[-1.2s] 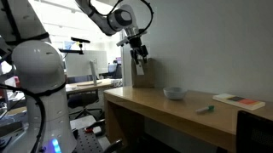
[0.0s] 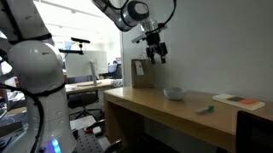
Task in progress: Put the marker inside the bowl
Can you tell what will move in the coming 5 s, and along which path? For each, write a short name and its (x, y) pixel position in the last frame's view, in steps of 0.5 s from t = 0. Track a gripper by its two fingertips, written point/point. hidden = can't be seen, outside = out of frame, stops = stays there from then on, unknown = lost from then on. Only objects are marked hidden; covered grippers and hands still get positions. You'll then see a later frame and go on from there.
marker with green cap: (205, 109) (205, 109) (205, 109) (205, 109) (205, 109) (205, 109) (205, 109) (205, 109) (206, 110) (195, 97) (180, 83)
gripper: (164, 63)/(154, 64) (184, 78)/(172, 76) (193, 93)/(179, 90) (201, 102)/(185, 97) (203, 109)/(187, 102) (207, 108)/(191, 102) (209, 114)/(193, 107) (207, 113)/(199, 110) (205, 112)/(202, 111) (195, 98)/(192, 97) (180, 83)/(177, 83)

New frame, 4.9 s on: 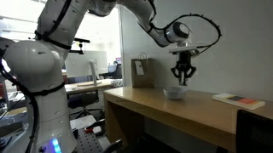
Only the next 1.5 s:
marker with green cap: (183, 84) (172, 81) (173, 85) (174, 90)
gripper: (184, 85)/(181, 85) (174, 82)/(171, 82) (178, 85)/(175, 85) (177, 81)/(173, 81)

